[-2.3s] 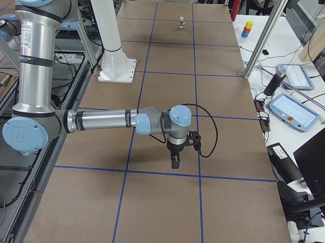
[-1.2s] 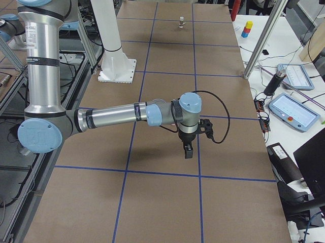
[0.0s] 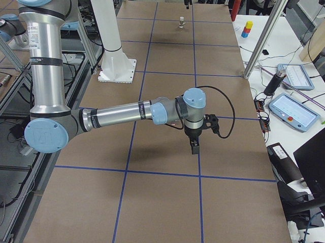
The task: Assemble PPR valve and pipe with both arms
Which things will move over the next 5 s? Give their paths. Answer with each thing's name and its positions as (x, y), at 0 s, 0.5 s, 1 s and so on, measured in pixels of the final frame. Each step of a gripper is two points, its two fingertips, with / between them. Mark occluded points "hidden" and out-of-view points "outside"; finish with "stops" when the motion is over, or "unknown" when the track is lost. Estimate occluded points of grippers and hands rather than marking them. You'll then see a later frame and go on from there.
white PPR valve: (182, 22) (182, 22) (182, 22) (182, 22) (182, 22) (182, 22) (182, 22) (184, 23) (187, 24) (186, 39) (185, 54)
robot's left gripper: (190, 5)/(187, 9) (184, 13)/(181, 16) (182, 17)/(179, 22) (181, 20)/(178, 24) (183, 22)/(180, 26) (182, 22)/(180, 25) (182, 22)/(179, 25) (182, 23)/(180, 25) (186, 24)/(185, 26) (191, 35)/(191, 37) (185, 49)/(186, 52)

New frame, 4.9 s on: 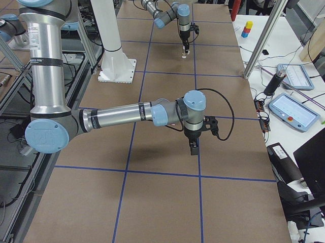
white PPR valve: (185, 52) (184, 65) (184, 68) (183, 68) stops
robot's left gripper: (186, 48)/(187, 51) (183, 62)/(185, 65) (183, 66)/(185, 69) (183, 66)/(185, 70) (183, 66)/(185, 70) (182, 67)/(183, 71) (181, 67)/(183, 71) (182, 64)/(183, 70) (183, 48)/(183, 55) (185, 24)/(182, 30) (191, 4)/(186, 9)
robot's right gripper: (190, 139)/(193, 154) (190, 138)/(193, 154) (190, 138)/(193, 154) (190, 138)/(193, 154) (190, 138)/(193, 153) (190, 138)/(193, 154) (190, 138)/(193, 153) (190, 138)/(193, 153) (191, 136)/(194, 151) (190, 128)/(193, 142) (186, 116)/(187, 129)

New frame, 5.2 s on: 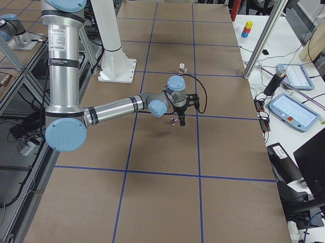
small metal pipe fitting: (174, 121) (174, 121) (174, 121) (174, 121) (174, 121) (174, 121) (177, 117) (181, 112) (184, 104) (186, 88) (187, 73)
robot's left gripper: outside/(185, 3) outside outside outside outside outside outside outside outside/(179, 1) outside outside
robot's right gripper: (182, 113)/(184, 126) (172, 112)/(176, 123) (168, 115)/(173, 126) (171, 117)/(175, 125) (171, 119)/(174, 126) (172, 119)/(174, 124) (173, 119)/(174, 123) (176, 115)/(177, 119) (186, 101)/(187, 104) (191, 82)/(192, 85) (189, 67)/(188, 70)

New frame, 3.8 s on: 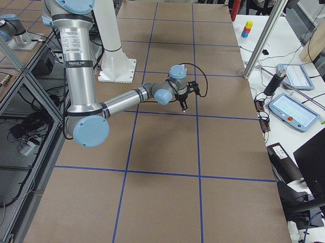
small metal pipe fitting: (184, 109) (185, 93) (186, 77) (187, 65) (185, 61) (184, 61) stops
robot's right gripper: (183, 106)/(184, 110) (190, 88)/(191, 91) (190, 71)/(190, 74) (188, 60)/(186, 62) (185, 59)/(183, 61) (183, 59)/(181, 61) stops

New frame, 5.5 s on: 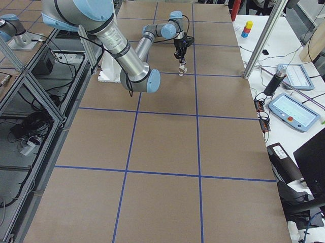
robot's right gripper: (183, 61)/(181, 63) (183, 62)/(181, 64) (185, 60)/(181, 65) (193, 54)/(189, 61) (209, 59)/(207, 68) (216, 85)/(219, 96) (205, 123)/(211, 137) (186, 154)/(191, 171) (179, 163)/(181, 181) stops

